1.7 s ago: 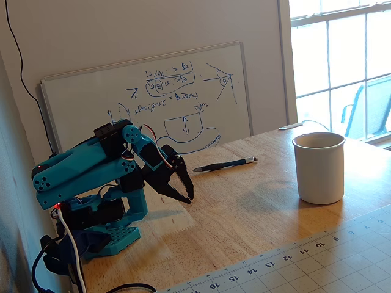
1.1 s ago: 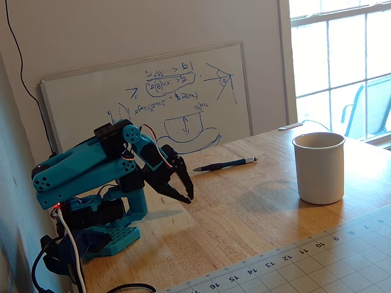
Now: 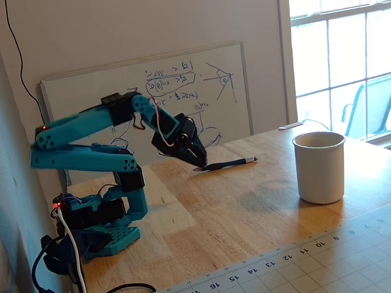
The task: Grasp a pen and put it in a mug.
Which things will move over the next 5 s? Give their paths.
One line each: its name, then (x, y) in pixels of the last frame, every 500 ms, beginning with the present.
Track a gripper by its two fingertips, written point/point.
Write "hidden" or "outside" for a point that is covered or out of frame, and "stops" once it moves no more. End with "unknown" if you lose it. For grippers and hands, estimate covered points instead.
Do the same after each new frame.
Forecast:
black and silver pen: (225, 165) (225, 165) (225, 165) (225, 165) (225, 165) (225, 165) (226, 165) (226, 165) (225, 166) (221, 158) (225, 140)
gripper: (205, 167)/(205, 167) (230, 132)/(233, 132) (244, 129)/(251, 133) (236, 140)/(242, 146) (233, 147)/(239, 153) (237, 155)/(242, 161) (234, 164)/(239, 169) (233, 165)/(238, 171) (231, 165)/(232, 166) (228, 164)/(230, 165) (224, 137)/(226, 139)

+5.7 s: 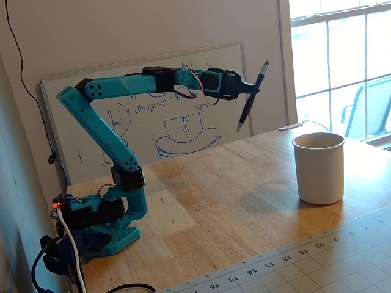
black and silver pen: (253, 96) (281, 78) (307, 76) (321, 102) (324, 134) (325, 153) stops
gripper: (256, 89)/(259, 90) (282, 55)/(285, 55) (309, 68)/(311, 68) (326, 91)/(328, 92) (327, 92)/(332, 93) (294, 105)/(300, 100) (240, 141)/(247, 133) (204, 171)/(211, 166) (197, 197)/(198, 196) (196, 202)/(197, 201) (196, 202)/(197, 201)

